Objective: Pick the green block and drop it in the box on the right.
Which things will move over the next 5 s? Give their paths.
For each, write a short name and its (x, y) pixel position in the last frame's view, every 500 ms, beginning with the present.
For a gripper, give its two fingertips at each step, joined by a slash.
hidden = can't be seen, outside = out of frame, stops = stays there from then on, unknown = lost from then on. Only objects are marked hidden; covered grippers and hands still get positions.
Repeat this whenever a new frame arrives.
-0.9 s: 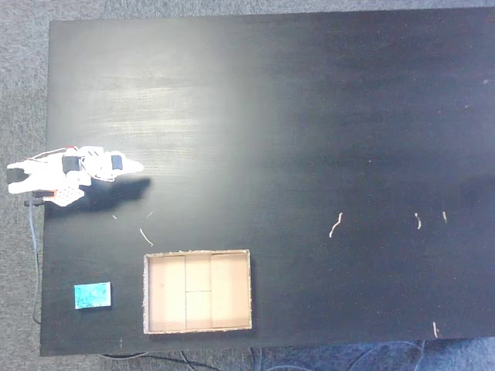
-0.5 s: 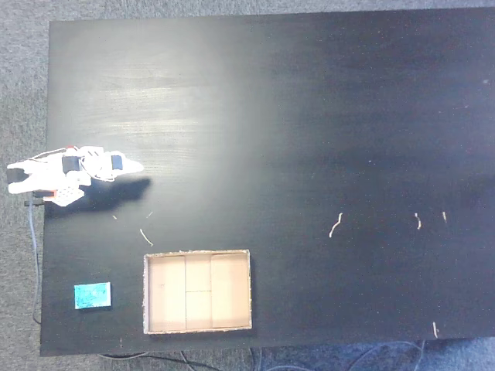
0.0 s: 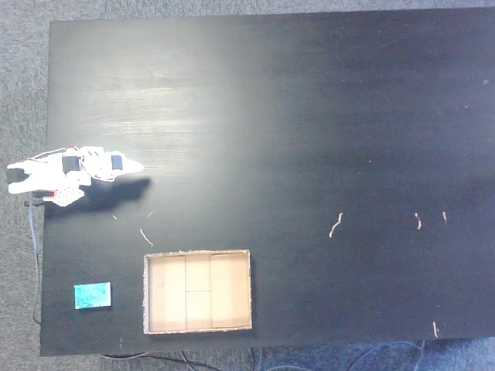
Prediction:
green block: (93, 295) (93, 295) (93, 295) (93, 295) (92, 287) (107, 285) (134, 291) (161, 296) (184, 302) (196, 305) (196, 305)
gripper: (145, 162)/(145, 162) (146, 193)/(146, 193) (89, 271)/(63, 279) (90, 272)/(57, 280) (87, 280)/(66, 285) (93, 278)/(80, 283) (151, 283)/(140, 292) (170, 296)/(160, 306) (179, 297)/(160, 318) (142, 177)/(142, 177) (146, 171)/(146, 171)

